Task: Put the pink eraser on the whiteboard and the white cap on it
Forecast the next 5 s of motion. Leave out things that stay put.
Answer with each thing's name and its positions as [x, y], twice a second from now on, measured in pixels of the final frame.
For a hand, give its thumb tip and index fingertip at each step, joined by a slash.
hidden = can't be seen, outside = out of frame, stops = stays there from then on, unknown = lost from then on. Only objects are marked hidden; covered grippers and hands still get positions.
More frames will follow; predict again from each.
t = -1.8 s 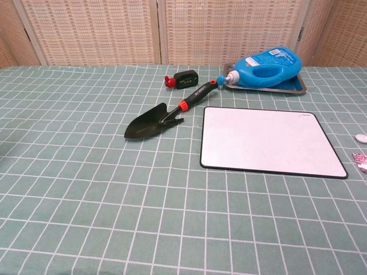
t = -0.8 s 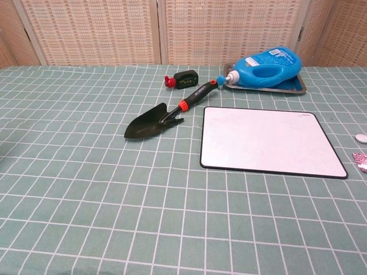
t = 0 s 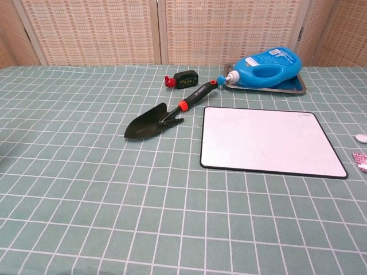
pink patterned eraser: [362, 162] [362, 162] [362, 162] [362, 162] [362, 162] [362, 162] [363, 161] [350, 144] [302, 124] [271, 127] [270, 135]
right robot hand: outside outside outside outside outside outside outside [347, 143]/[341, 123] [308, 135]/[304, 116] [277, 135]/[268, 111] [308, 128]/[295, 99]

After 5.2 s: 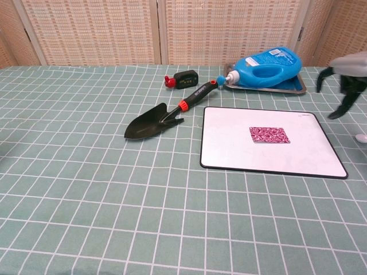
white round cap: [362, 138] [362, 138] [362, 138] [362, 138] [362, 138] [362, 138] [362, 138] [350, 128] [293, 124] [277, 127] [277, 133]
right robot hand: [329, 117]/[318, 91] outside [362, 138]/[365, 126] [363, 140]/[365, 129] [362, 141]/[363, 131] [359, 142]/[362, 133] [358, 143]/[362, 134] [346, 133]/[350, 124] [290, 129]/[292, 119] [275, 132]/[277, 122] [277, 137]/[271, 118]

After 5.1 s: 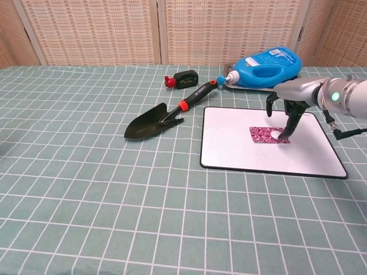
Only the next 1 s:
right robot hand: [279, 138]/[270, 116] [362, 93]/[357, 61] outside

